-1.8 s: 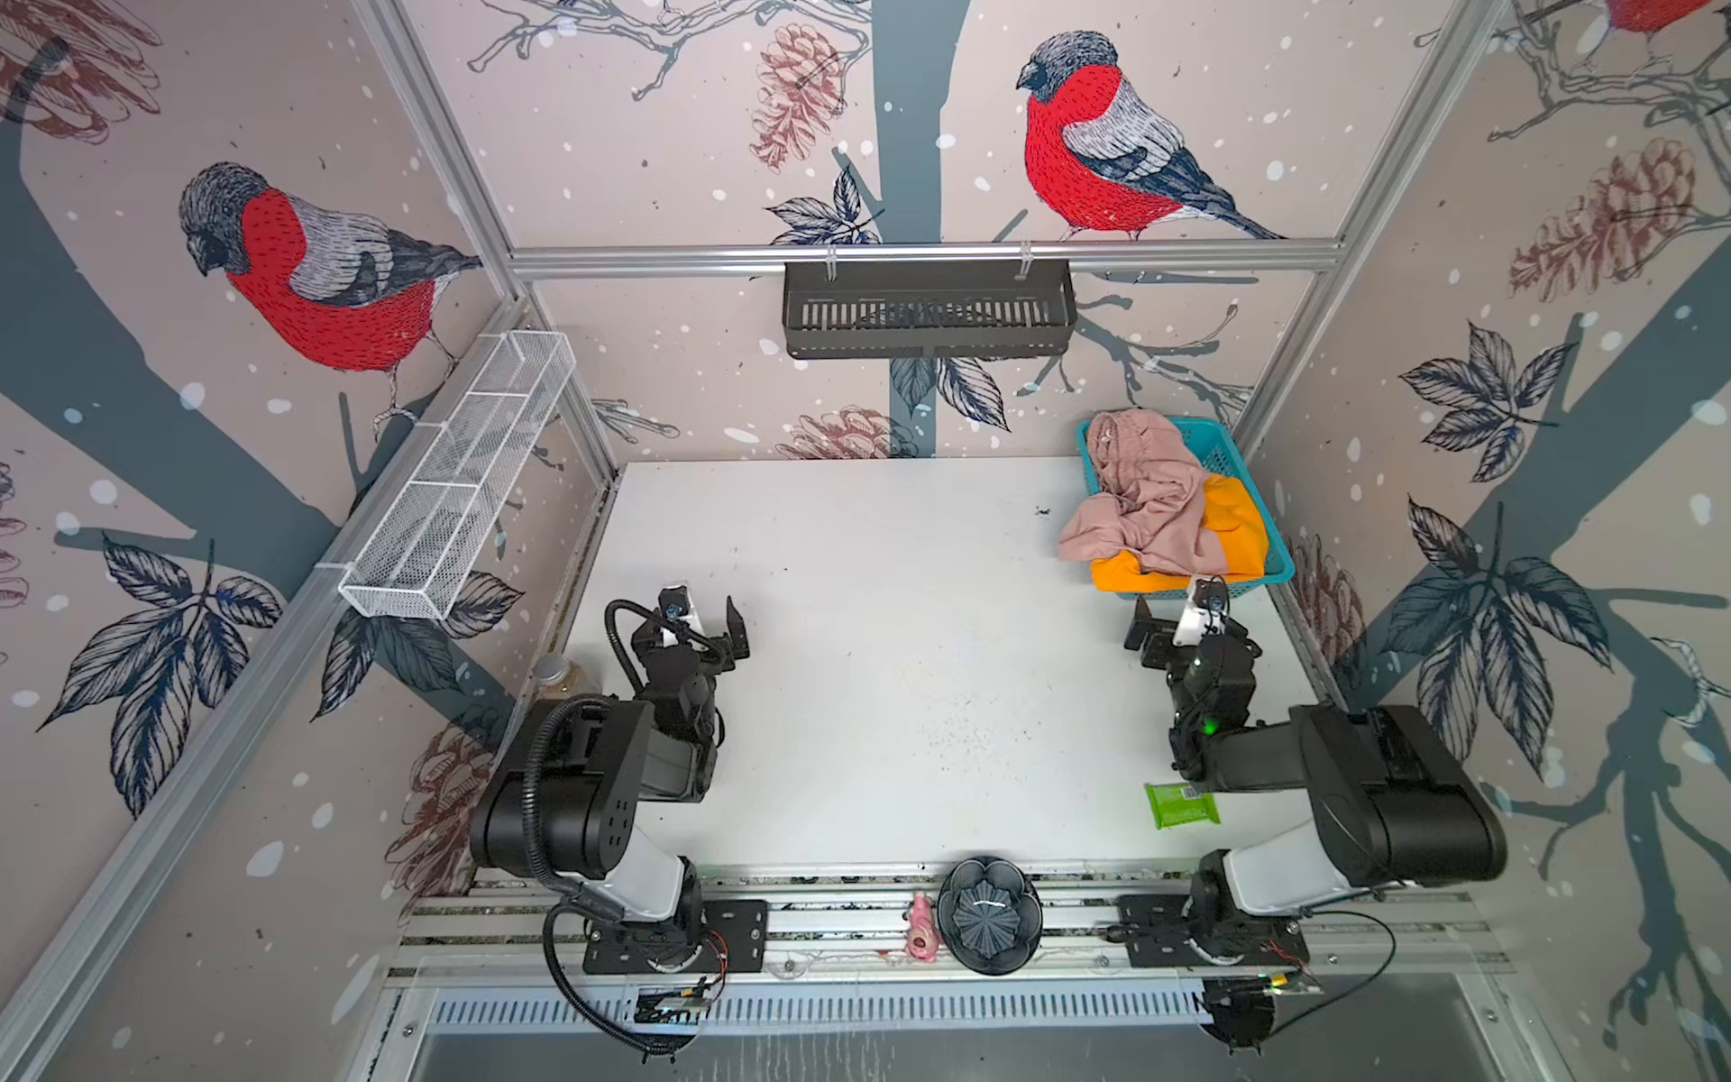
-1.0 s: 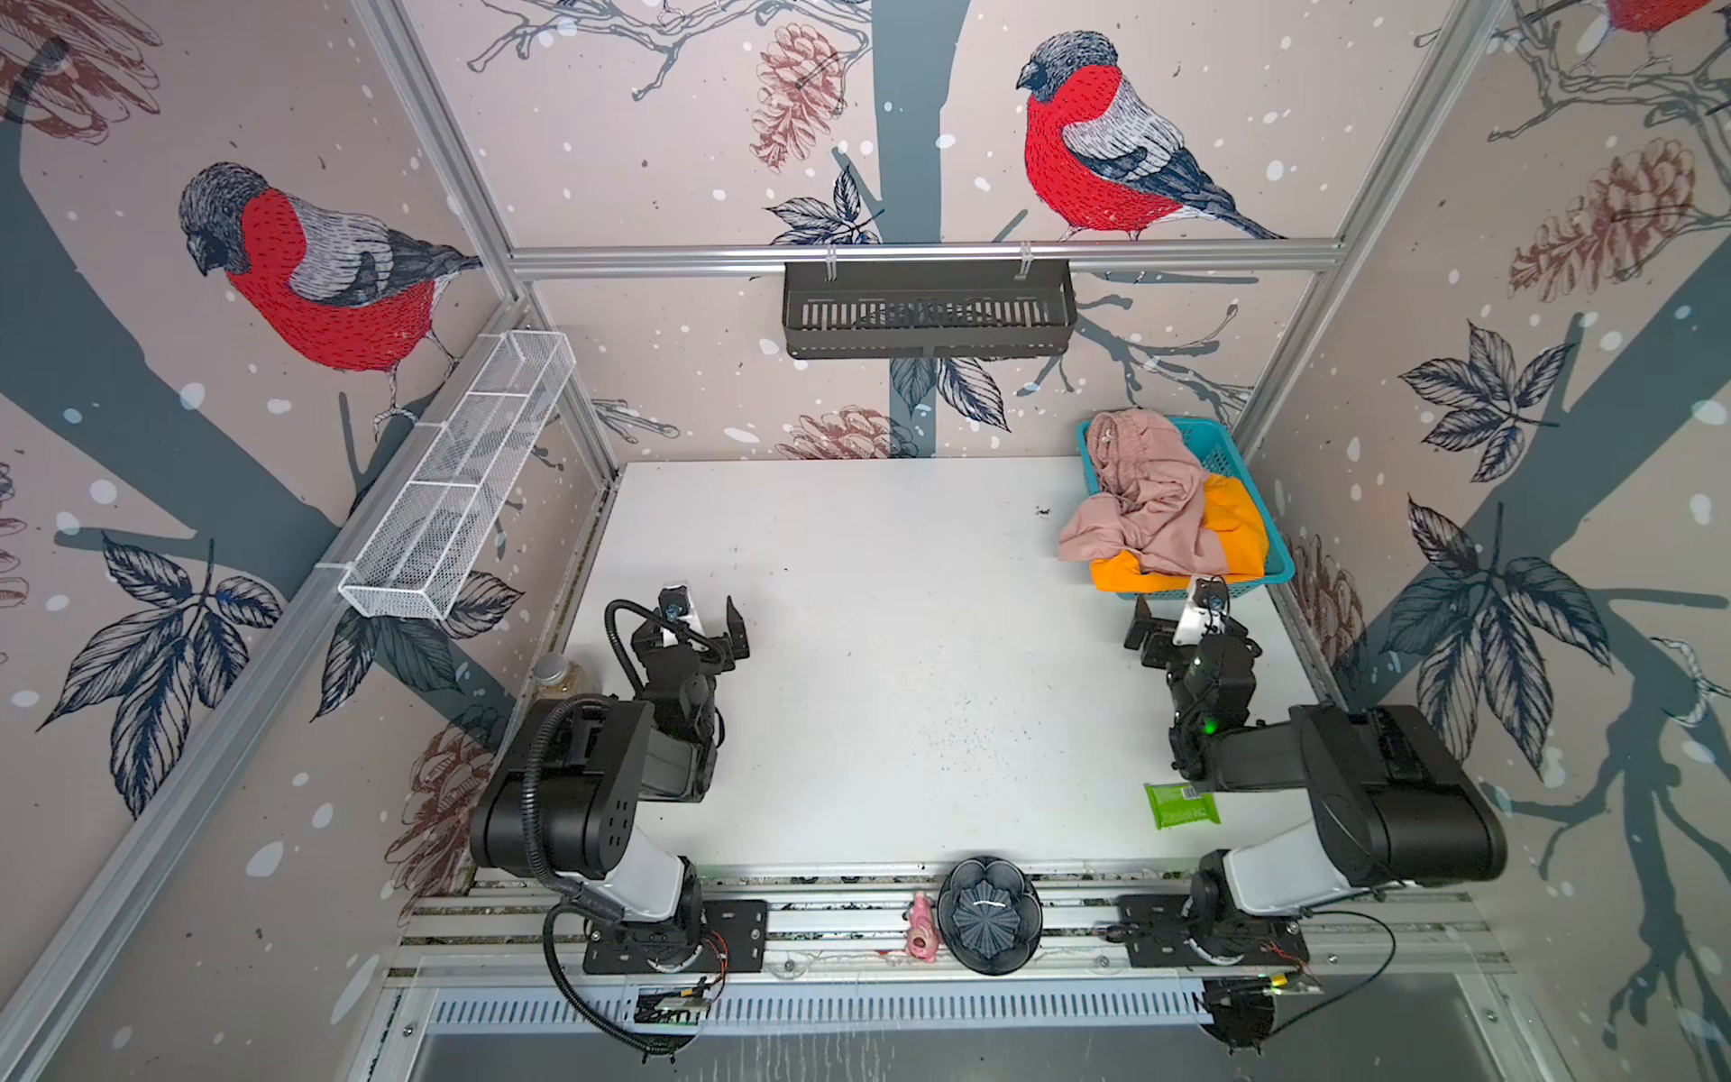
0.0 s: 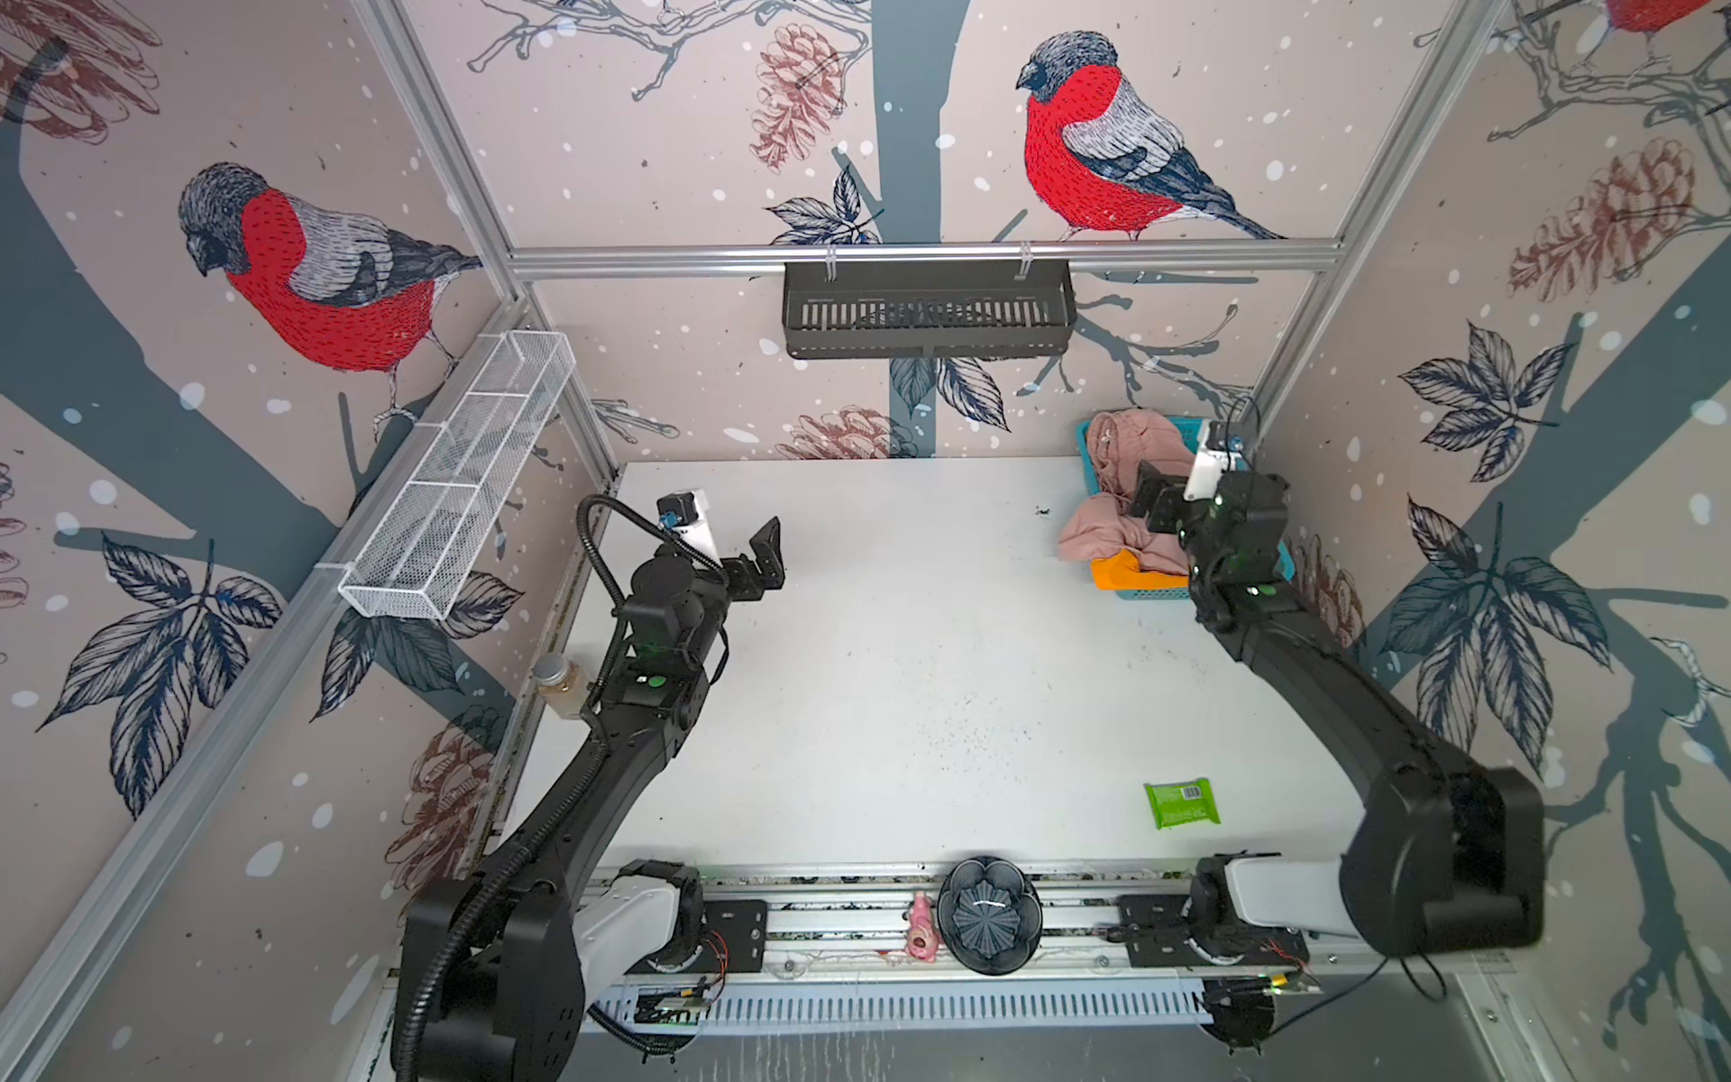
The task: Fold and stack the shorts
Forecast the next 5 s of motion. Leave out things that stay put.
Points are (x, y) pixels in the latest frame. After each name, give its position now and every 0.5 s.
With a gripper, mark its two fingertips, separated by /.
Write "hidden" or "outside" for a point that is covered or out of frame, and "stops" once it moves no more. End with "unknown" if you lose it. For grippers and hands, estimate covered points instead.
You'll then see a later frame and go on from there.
pink shorts: (1141, 500) (1141, 500) (1139, 503) (1136, 500) (1062, 547) (988, 594) (944, 622) (944, 622) (944, 622) (940, 626) (930, 625)
left gripper: (738, 555)/(776, 517) (763, 576)/(809, 557) (757, 576)/(806, 560) (760, 568)/(809, 552) (781, 575)/(827, 561) (802, 583)/(846, 571) (836, 601)/(863, 606) (887, 636)/(909, 652) (903, 615)/(920, 634) (891, 598)/(898, 609) (883, 563)/(886, 571)
right gripper: (1139, 465)/(1182, 476) (1101, 487)/(1136, 492) (1112, 487)/(1125, 492) (1128, 430)/(1136, 438) (1055, 474)/(1068, 476) (982, 517)/(1001, 513) (947, 552)/(974, 536) (947, 584)/(968, 560) (938, 614)/(957, 587) stops

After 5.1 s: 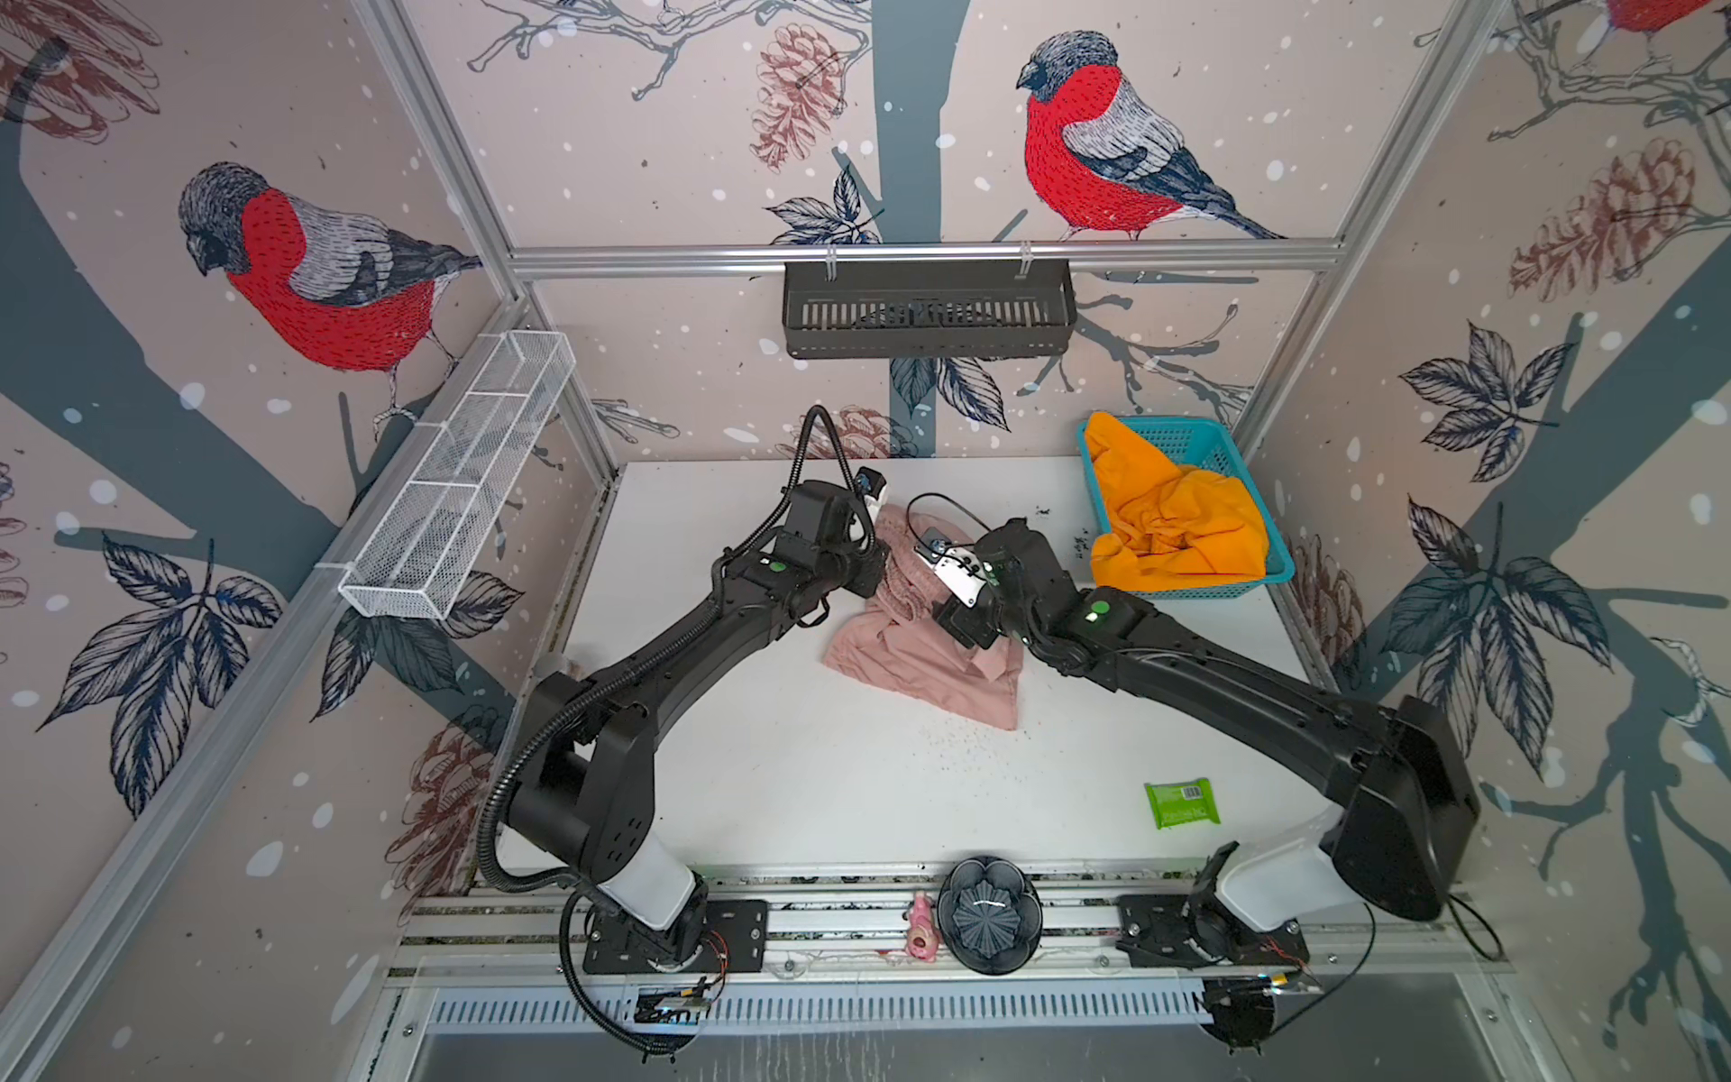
pink shorts: (928, 625) (928, 621) (928, 619) (933, 625) (941, 617) (958, 618) (972, 619) (973, 604) (956, 540) (930, 514) (925, 530)
left gripper: (882, 555)/(884, 563) (884, 556)/(886, 565) (884, 557)/(887, 565) (890, 555)/(893, 563) (906, 644)/(917, 665) (917, 630)/(930, 650) (928, 621)/(942, 638) (930, 601)/(936, 611) (876, 481)/(880, 490) (804, 454)/(807, 462) (751, 458)/(754, 466)
right gripper: (933, 614)/(955, 595) (925, 651)/(945, 630) (933, 638)/(947, 622) (976, 573)/(984, 565) (976, 538)/(984, 533) (994, 532)/(1002, 527) (1009, 527)/(1018, 522) (1019, 511)/(1026, 505) (1054, 440)/(1060, 432) (1078, 416)/(1085, 408) (1098, 434)/(1106, 426)

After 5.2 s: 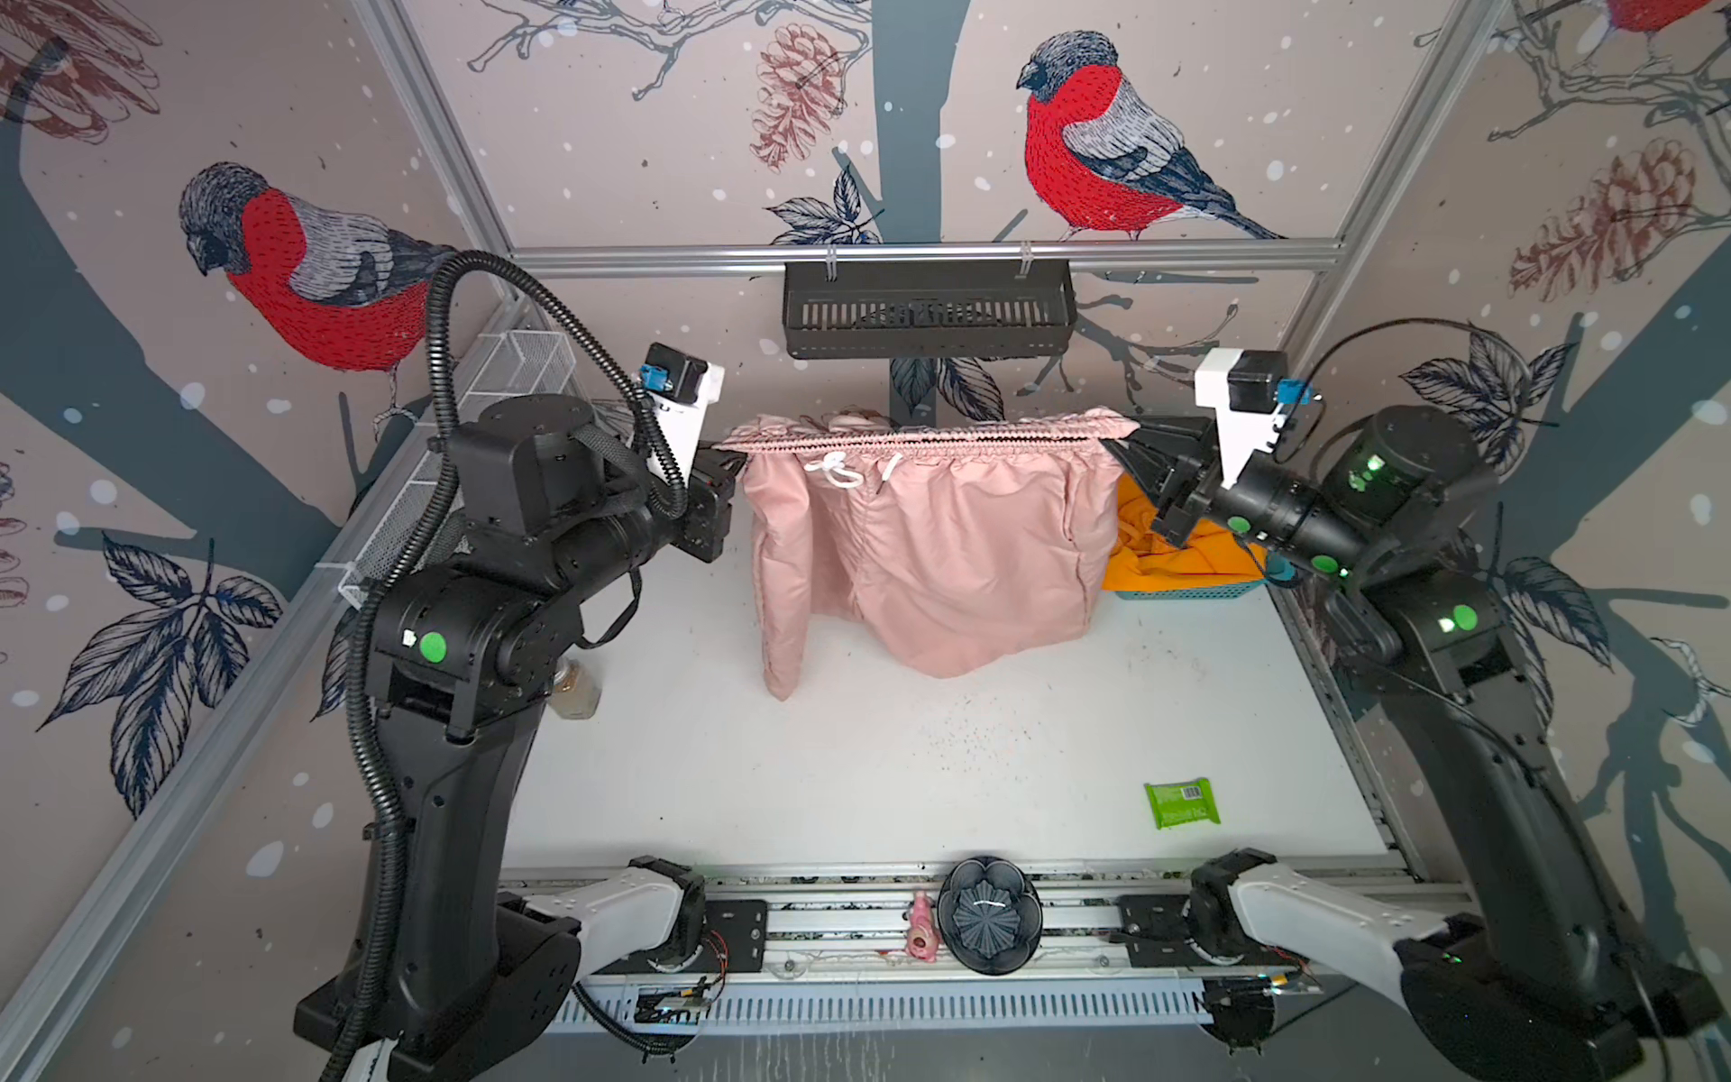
pink shorts: (930, 541) (928, 606) (915, 618) (907, 608) (909, 616) (910, 611) (902, 595) stops
left gripper: (738, 452)/(741, 460) (765, 463)/(768, 471) (788, 461)/(791, 471) (793, 473)/(796, 489) (810, 545)/(810, 584) (817, 634)/(818, 675) (818, 667)/(822, 694) (822, 696)/(828, 714) (833, 711)/(840, 735) (826, 716)/(831, 729) (801, 696)/(807, 707)
right gripper: (1106, 444)/(1114, 436) (1063, 453)/(1072, 445) (1007, 461)/(1016, 453) (969, 470)/(981, 461) (977, 525)/(993, 512) (986, 667)/(1002, 646) (969, 609)/(982, 591) (939, 591)/(951, 573) (872, 705)/(890, 683) (855, 695)/(867, 680) (857, 662)/(865, 654)

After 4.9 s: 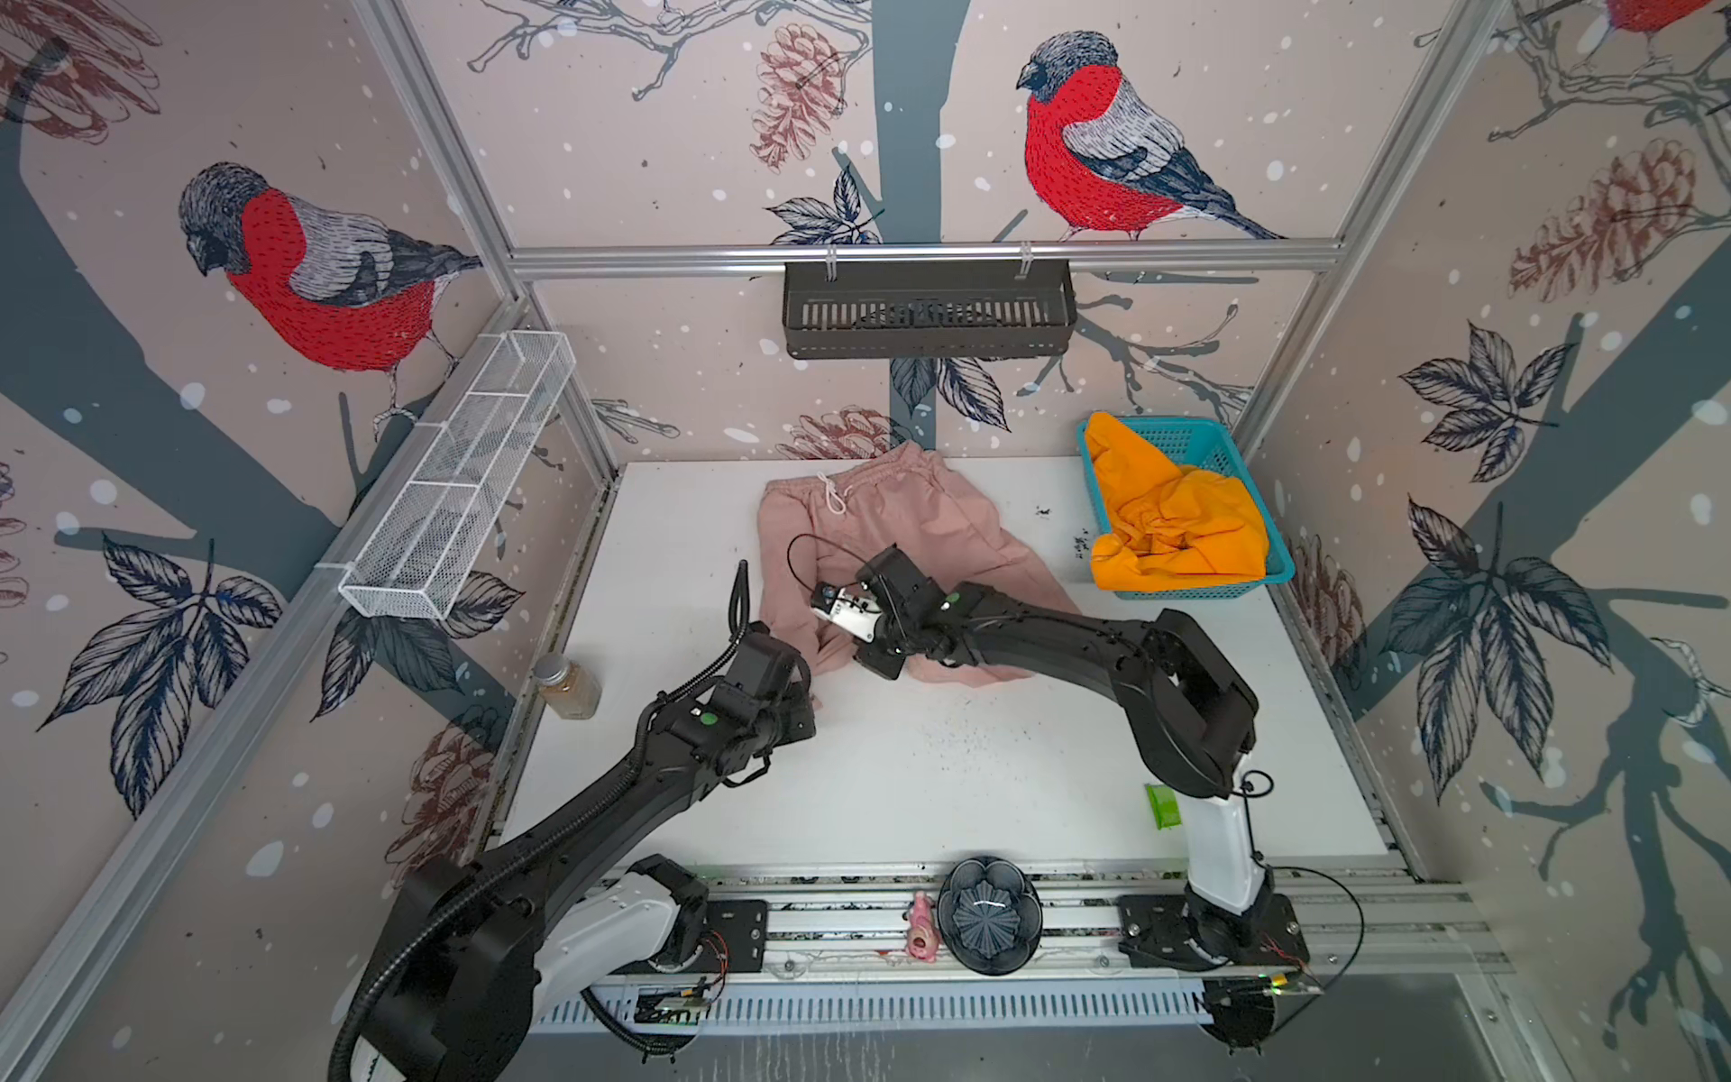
pink shorts: (898, 579) (909, 606) (892, 631) (882, 646) (884, 645) (885, 641) (879, 634) (871, 626) (857, 614) stops
left gripper: (809, 701)/(814, 711) (771, 679)/(776, 690) (774, 642)/(783, 675) (782, 612)/(791, 658) (818, 577)/(825, 617) (862, 536)/(866, 567) (865, 524)/(869, 552) (863, 513)/(865, 538) (828, 507)/(828, 534) stops
right gripper: (855, 660)/(863, 652) (865, 668)/(874, 660) (879, 683)/(897, 668) (888, 716)/(909, 698) (909, 744)/(924, 729) (934, 732)/(948, 718) (922, 730)/(937, 713) (918, 721)/(935, 702) (960, 673)/(982, 654) (963, 632)/(984, 616) (978, 625)/(995, 609)

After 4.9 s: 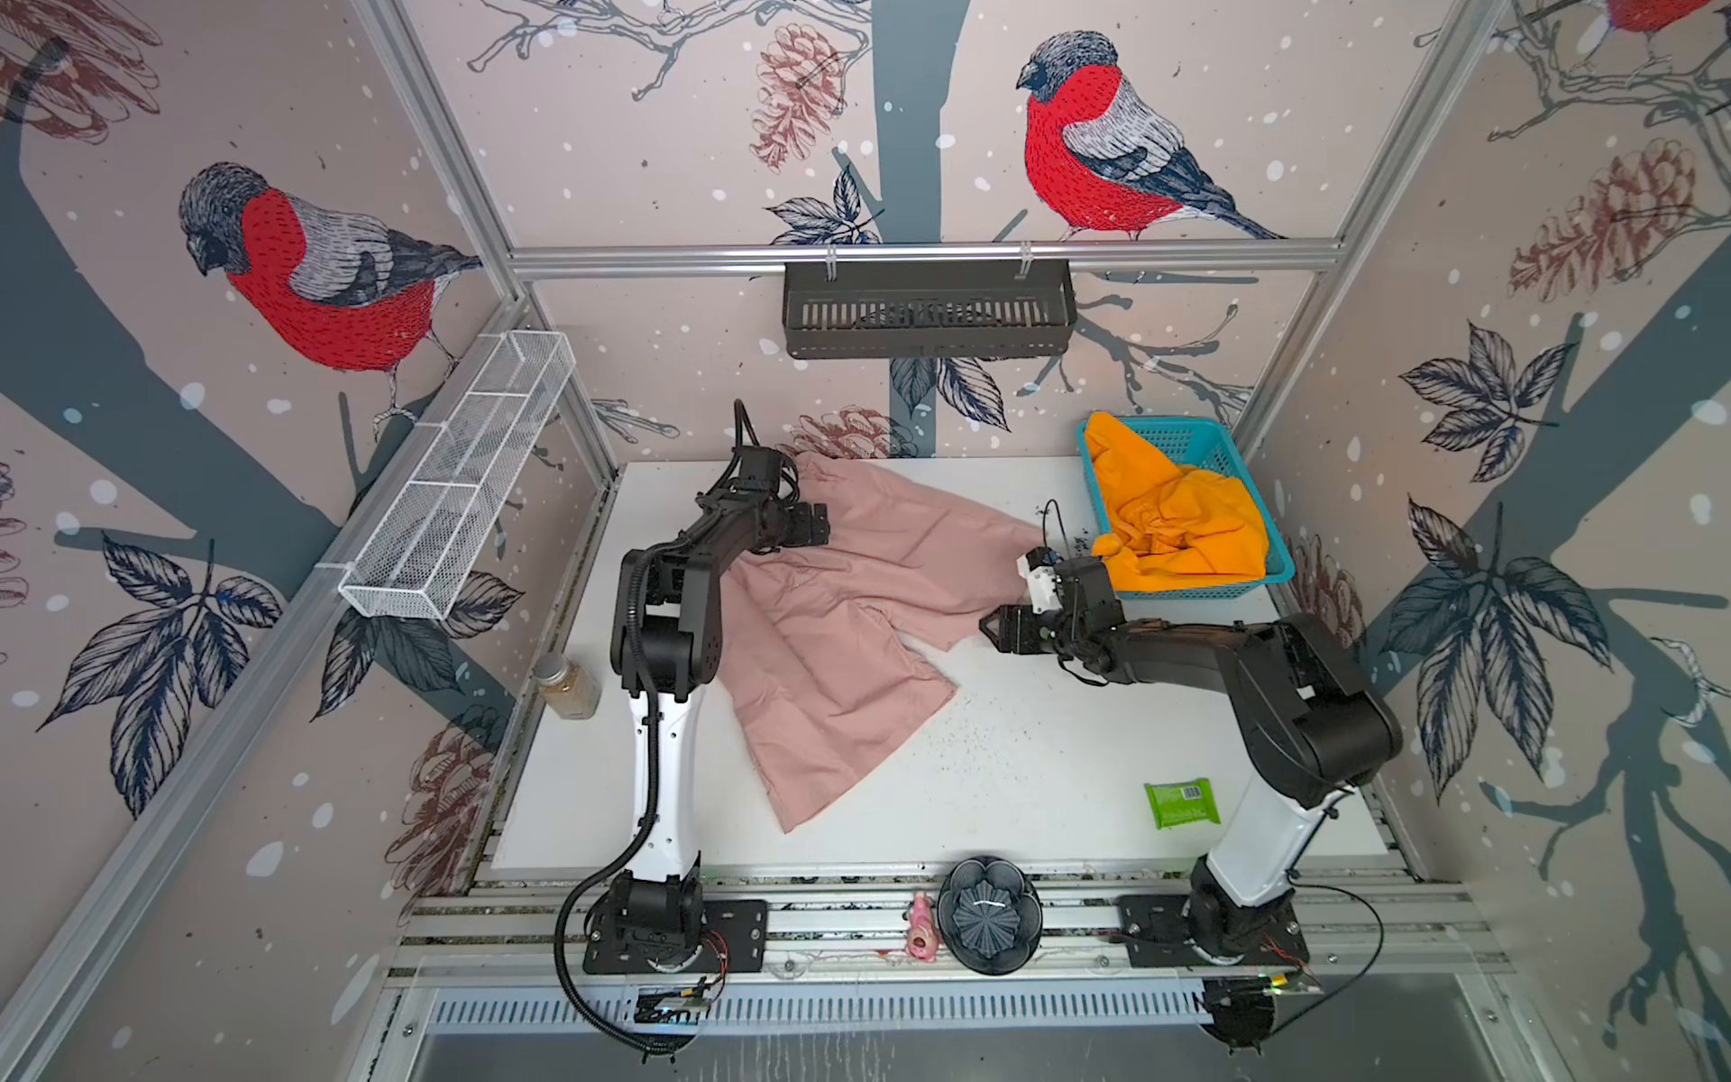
pink shorts: (857, 614) (857, 614) (857, 614) (855, 614) (853, 612) (860, 606) (901, 606) (904, 606) (881, 604) stops
left gripper: (825, 509)/(828, 538) (825, 509)/(828, 538) (823, 506)/(823, 536) (820, 489)/(820, 523) (805, 488)/(808, 525) (793, 501)/(796, 537) (809, 515)/(812, 553) (850, 497)/(852, 527) (813, 527)/(816, 557) (796, 533)/(802, 565) (773, 536)/(786, 568)
right gripper: (979, 628)/(995, 611) (975, 607)/(991, 596) (971, 610)/(986, 595) (947, 668)/(967, 645) (935, 706)/(950, 686) (964, 673)/(975, 662) (1020, 627)/(1031, 610) (1016, 692)/(1032, 668) (996, 638)/(1010, 623) (1004, 581)/(1018, 565) (973, 697)/(992, 671)

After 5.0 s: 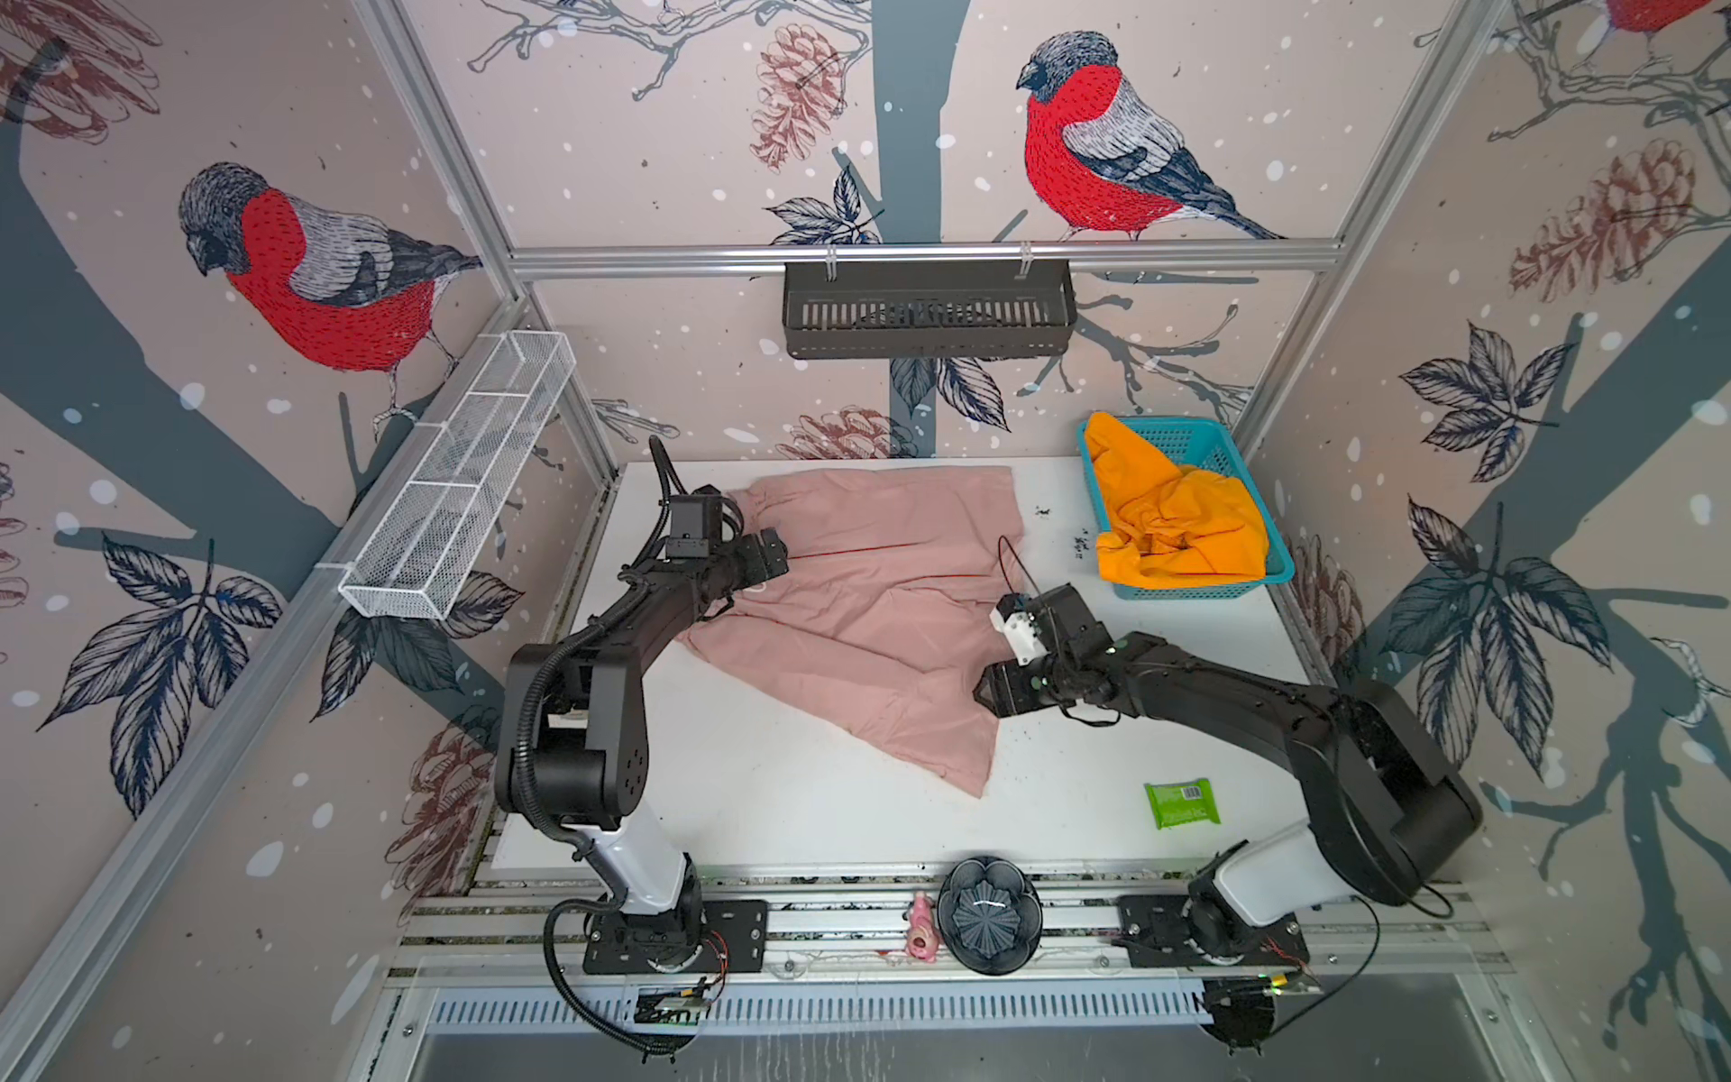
pink shorts: (871, 601) (882, 598) (906, 590) (909, 590) (909, 590) (909, 590) (909, 590) (909, 587) (912, 579) (914, 565) (916, 587)
left gripper: (774, 533)/(787, 565) (757, 573)/(771, 609) (744, 595)/(760, 633) (747, 617)/(768, 652) (741, 644)/(763, 679) (741, 660)/(760, 688) (746, 669)/(758, 688) (752, 663)/(757, 674) (749, 652)/(755, 663) (744, 644)/(752, 655) (728, 661)/(735, 674)
right gripper: (974, 695)/(993, 668) (966, 722)/(979, 706) (1036, 676)/(1044, 663) (1057, 668)/(1082, 646) (1025, 747)/(1052, 720) (1039, 735)/(1064, 712) (1052, 735)/(1068, 720) (1060, 725)/(1068, 717) (1068, 701)/(1077, 692) (1093, 649)/(1101, 641) (1118, 605)/(1126, 597)

